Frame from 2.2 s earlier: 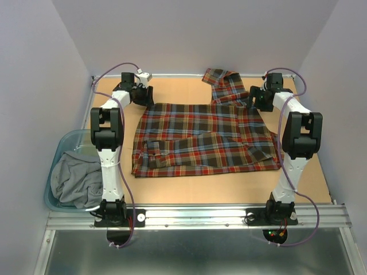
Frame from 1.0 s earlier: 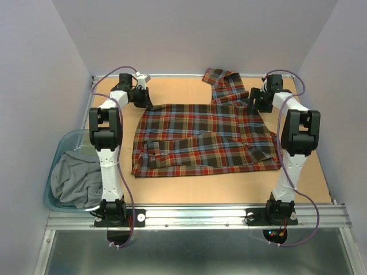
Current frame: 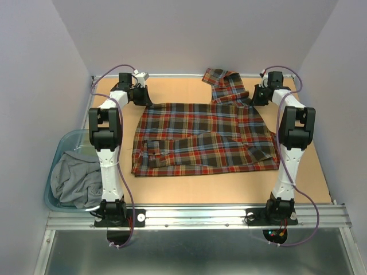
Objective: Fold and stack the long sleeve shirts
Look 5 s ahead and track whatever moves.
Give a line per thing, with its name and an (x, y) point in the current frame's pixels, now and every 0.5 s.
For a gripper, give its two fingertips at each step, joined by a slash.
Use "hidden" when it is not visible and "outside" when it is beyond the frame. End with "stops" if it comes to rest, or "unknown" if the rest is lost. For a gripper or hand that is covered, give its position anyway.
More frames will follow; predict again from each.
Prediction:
red plaid long sleeve shirt: (208, 134) (206, 131) (204, 123) (204, 130) (205, 134) stops
robot's left gripper: (151, 104)/(151, 104) (148, 98)/(148, 98) (143, 91)/(143, 91) (138, 104)/(138, 104) (138, 119)/(138, 119) (128, 123)/(142, 119) (145, 111)/(157, 108) (155, 123)/(168, 122) (154, 130)/(167, 129) stops
robot's right gripper: (251, 104)/(251, 104) (252, 101)/(252, 101) (257, 91)/(257, 91) (255, 108)/(255, 108) (255, 122)/(255, 122) (253, 120)/(261, 124) (244, 108)/(253, 111) (237, 105)/(248, 107) (231, 104)/(242, 104) (233, 103)/(233, 103) (232, 95)/(232, 95)

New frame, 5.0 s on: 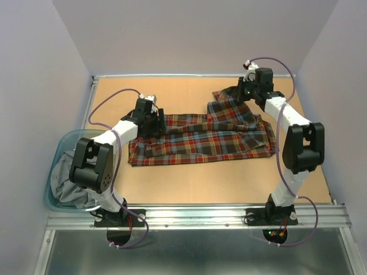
red plaid long sleeve shirt: (206, 135) (203, 139) (203, 139) (203, 139) (203, 138) (203, 139) (205, 142) stops
robot's left gripper: (153, 130)/(165, 129) (150, 128)/(163, 126) (149, 128)/(162, 126) (149, 130)/(162, 128) (147, 131)/(160, 130) (142, 130)/(156, 128) (139, 123)/(152, 120) (143, 129)/(155, 126) (135, 130)/(146, 125) (148, 111)/(158, 105) (171, 115)/(178, 111)
robot's right gripper: (231, 95)/(231, 95) (225, 145)/(228, 145) (229, 119)/(240, 119) (217, 115)/(230, 113) (217, 109)/(217, 109) (214, 154)/(214, 154) (225, 135)/(235, 134) (252, 123)/(257, 125) (259, 122)/(262, 125) (236, 95)/(242, 100) (210, 108)/(215, 113)

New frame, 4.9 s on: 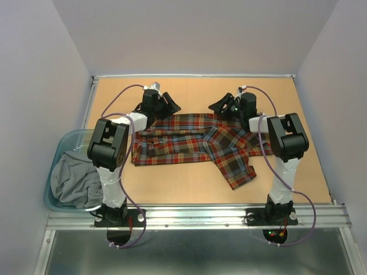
red plaid long sleeve shirt: (207, 143) (208, 143) (222, 141) (228, 141) (228, 141) (224, 137) (222, 136) (222, 135) (222, 135) (221, 132) (221, 131)
robot's left gripper: (172, 112)/(180, 108) (154, 115)/(159, 110) (146, 115)/(151, 109) (162, 107)/(173, 104) (170, 123)/(178, 121) (155, 116)/(165, 113) (153, 108)/(170, 107) (183, 119)/(200, 127) (217, 139)/(230, 154) (230, 146)/(242, 162) (234, 146)/(246, 160)
robot's right gripper: (209, 106)/(214, 111) (228, 110)/(232, 116) (252, 109)/(256, 116) (259, 105)/(267, 112) (260, 128)/(267, 132) (245, 129)/(252, 134) (252, 119)/(265, 127) (251, 157)/(264, 165) (253, 165)/(253, 165) (245, 143)/(245, 143) (242, 133)/(242, 133)

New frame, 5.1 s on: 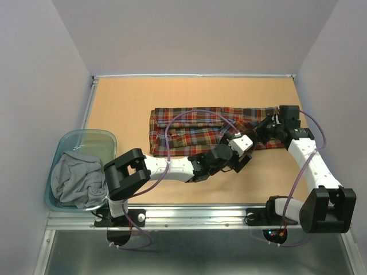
robot's left gripper: (234, 144)/(247, 158) (234, 140)/(242, 148) (236, 144)/(236, 144) (242, 153)/(242, 153) (252, 169)/(252, 169) (252, 169)/(252, 169) (224, 110)/(224, 110) (201, 112)/(201, 112) (188, 117)/(188, 117) (189, 114)/(189, 114) (172, 114)/(185, 107)
robot's right gripper: (242, 133)/(242, 133) (237, 134)/(237, 134) (236, 129)/(240, 136) (244, 95)/(253, 104) (247, 103)/(258, 110) (245, 118)/(256, 124) (261, 100)/(275, 107) (257, 118)/(270, 124) (254, 121)/(267, 127) (251, 122)/(264, 128) (244, 125)/(256, 131)

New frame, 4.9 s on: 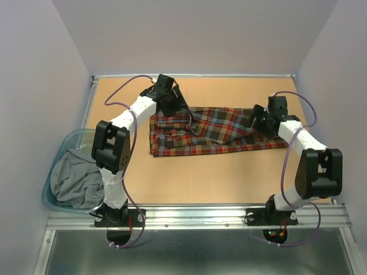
robot's left gripper: (176, 114)/(187, 108) (171, 119)/(184, 116) (175, 117)/(184, 114) (175, 123)/(183, 120) (173, 124)/(182, 119) (177, 123)/(177, 123) (175, 119)/(175, 119) (165, 134)/(171, 131) (177, 108)/(186, 105) (179, 124)/(183, 123) (174, 125)/(177, 124)
robot's right gripper: (245, 126)/(257, 131) (243, 124)/(254, 130) (242, 130)/(254, 135) (242, 131)/(254, 137) (242, 132)/(254, 137) (242, 133)/(254, 138) (243, 132)/(254, 137) (242, 132)/(253, 137) (234, 121)/(243, 128) (215, 116)/(222, 122) (224, 132)/(227, 139)

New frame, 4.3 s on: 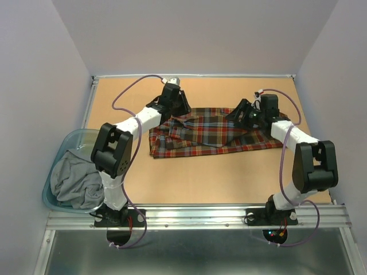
red plaid long sleeve shirt: (220, 132) (218, 132) (217, 131) (216, 131) (217, 131) (219, 131) (219, 131) (219, 131) (216, 129) (210, 128) (211, 132)
robot's left gripper: (186, 111)/(190, 109) (174, 125)/(178, 124) (174, 125)/(178, 123) (183, 120)/(192, 120) (218, 145)/(223, 149) (222, 147)/(224, 148) (219, 146)/(226, 151) (187, 114)/(202, 118) (166, 112)/(178, 113) (161, 130)/(173, 128) (174, 160)/(188, 158)
robot's right gripper: (225, 118)/(233, 124) (214, 129)/(220, 136) (232, 129)/(235, 136) (228, 108)/(231, 114) (226, 115)/(230, 121) (241, 113)/(245, 121) (257, 113)/(260, 121) (258, 119)/(263, 123) (254, 135)/(259, 139) (250, 106)/(255, 109) (232, 97)/(240, 99)

